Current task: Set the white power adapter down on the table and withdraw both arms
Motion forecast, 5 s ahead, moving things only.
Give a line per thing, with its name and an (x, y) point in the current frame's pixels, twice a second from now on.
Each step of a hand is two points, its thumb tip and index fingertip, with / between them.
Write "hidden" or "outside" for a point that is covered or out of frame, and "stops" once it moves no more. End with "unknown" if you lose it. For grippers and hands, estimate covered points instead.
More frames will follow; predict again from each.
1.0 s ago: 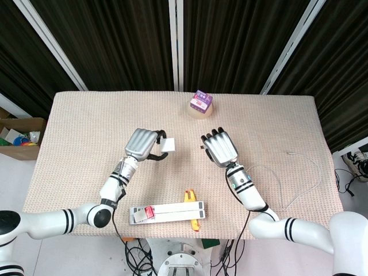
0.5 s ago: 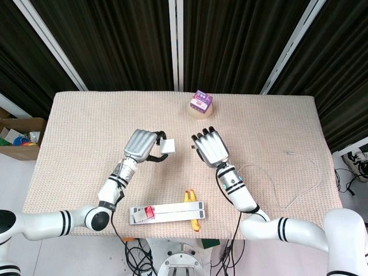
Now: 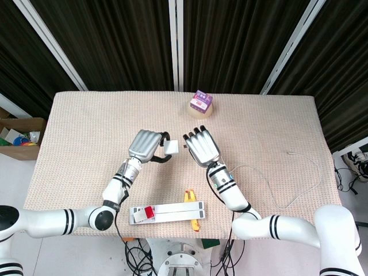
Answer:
right robot hand: (189, 148)/(185, 137) (187, 150)/(183, 138) (187, 150)/(183, 139) (186, 150)/(182, 139) (185, 150)/(181, 138) (185, 150)/(181, 139) (189, 151)/(185, 138) (189, 151)/(185, 138) (189, 152)/(185, 140) (196, 161)/(185, 131) (215, 162)/(207, 124)

